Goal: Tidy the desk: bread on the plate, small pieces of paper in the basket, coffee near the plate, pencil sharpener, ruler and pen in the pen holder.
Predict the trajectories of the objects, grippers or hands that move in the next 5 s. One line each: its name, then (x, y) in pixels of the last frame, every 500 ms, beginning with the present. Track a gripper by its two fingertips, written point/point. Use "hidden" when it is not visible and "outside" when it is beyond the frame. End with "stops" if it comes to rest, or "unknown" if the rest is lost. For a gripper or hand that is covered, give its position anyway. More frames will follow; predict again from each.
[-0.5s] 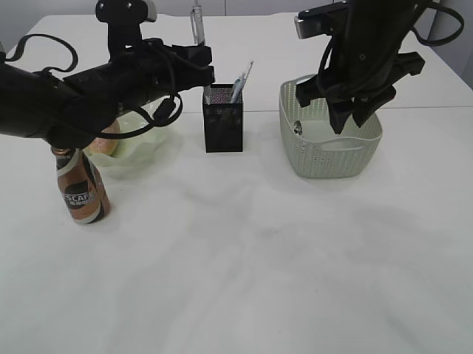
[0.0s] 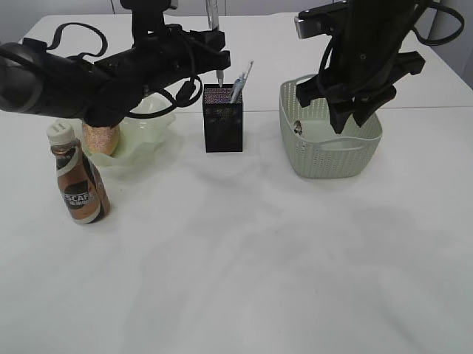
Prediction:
grey and clear pen: (216, 38) (215, 48) (214, 58) (214, 66) (216, 67) (217, 70) (218, 80) (220, 95) (221, 100) (222, 105) (222, 109)
robot's left gripper: (217, 36)/(221, 37) (225, 41)/(229, 42) (219, 53)/(222, 54) (214, 62)/(218, 62) (214, 63)/(218, 64) (217, 65)/(221, 66) (216, 74)/(221, 75) (210, 76)/(226, 78) (202, 68)/(224, 71) (150, 39)/(177, 42) (111, 42)/(138, 44)

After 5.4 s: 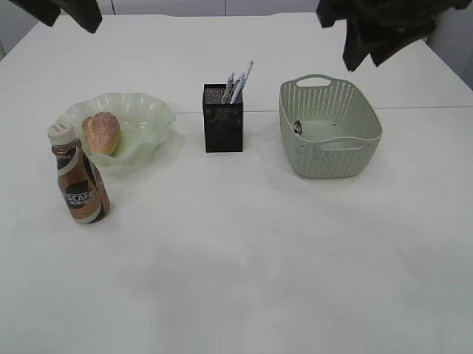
robot's left gripper: (56, 18)/(91, 23) outside outside stops
robot's right gripper: (349, 71)/(373, 67) outside outside outside outside outside outside outside outside stops

